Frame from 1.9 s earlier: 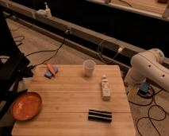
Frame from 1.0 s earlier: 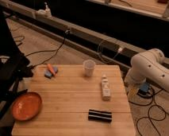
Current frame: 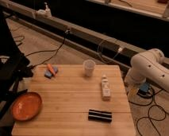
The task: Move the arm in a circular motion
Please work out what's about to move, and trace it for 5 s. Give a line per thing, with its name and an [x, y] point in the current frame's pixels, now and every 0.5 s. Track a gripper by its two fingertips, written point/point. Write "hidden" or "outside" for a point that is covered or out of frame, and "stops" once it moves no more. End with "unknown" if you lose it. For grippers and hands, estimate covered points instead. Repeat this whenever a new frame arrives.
robot's right gripper: [130, 97]/[126, 81] [129, 93]/[127, 82] [119, 82]/[119, 80] [103, 77]/[103, 76] [85, 86]/[84, 85] [94, 102]/[93, 101] [114, 99]/[113, 98] [107, 81]/[107, 80] [91, 80]/[91, 79] [81, 97]/[81, 96] [98, 102]/[97, 101]

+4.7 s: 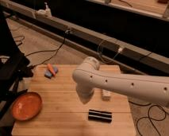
robot's right gripper: [84, 102]/[83, 101] [107, 99]/[106, 98] [109, 87]/[109, 86] [98, 81]/[97, 80] [82, 87]/[82, 86] [86, 100]/[85, 99] [106, 96]/[105, 95] [105, 85]/[104, 84] [89, 86]/[88, 85] [84, 97]/[83, 96] [103, 99]/[102, 98]

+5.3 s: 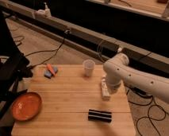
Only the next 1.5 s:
robot's right gripper: [111, 93]/[110, 92] [100, 84]/[100, 83] [86, 87]/[85, 86] [92, 97]/[91, 96]

